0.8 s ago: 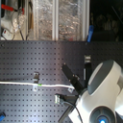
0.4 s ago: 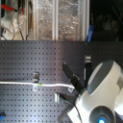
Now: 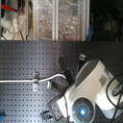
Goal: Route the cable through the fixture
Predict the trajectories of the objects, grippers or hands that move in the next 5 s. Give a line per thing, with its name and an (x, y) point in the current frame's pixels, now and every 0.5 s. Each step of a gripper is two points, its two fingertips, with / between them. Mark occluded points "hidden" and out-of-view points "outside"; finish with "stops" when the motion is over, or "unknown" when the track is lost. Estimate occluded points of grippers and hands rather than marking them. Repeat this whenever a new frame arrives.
white cable: (56, 79) (56, 76) (57, 75) (57, 75) (57, 75) (57, 75) (57, 76) (57, 76) stops
robot's right gripper: (72, 86)/(73, 85) (70, 80)/(71, 79) (69, 79)/(69, 78) (70, 79)/(70, 78) (70, 79)/(70, 77) (66, 79)/(66, 78) (64, 82)/(64, 81) (65, 84)/(65, 83) (67, 86)/(67, 85) (71, 85)/(72, 84) (70, 81)/(71, 80)

